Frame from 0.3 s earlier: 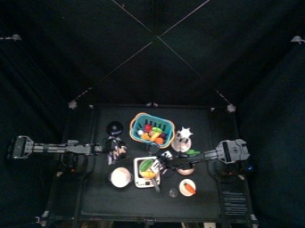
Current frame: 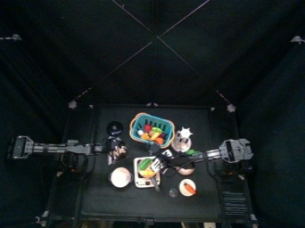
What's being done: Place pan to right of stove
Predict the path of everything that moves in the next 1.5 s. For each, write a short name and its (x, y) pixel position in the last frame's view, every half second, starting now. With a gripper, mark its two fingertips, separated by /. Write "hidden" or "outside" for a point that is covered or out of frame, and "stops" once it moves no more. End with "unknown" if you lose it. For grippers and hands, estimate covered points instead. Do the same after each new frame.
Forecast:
small pan with gray handle: (148, 171) (161, 183) (165, 182) (169, 181)
green toy cucumber: (145, 164) (157, 176) (161, 175) (165, 175)
yellow toy corn: (147, 174) (160, 185) (163, 184) (167, 182)
robot's right gripper: (152, 160)/(153, 160) (165, 172)/(165, 171) (174, 172)/(175, 171) (172, 171)/(172, 170)

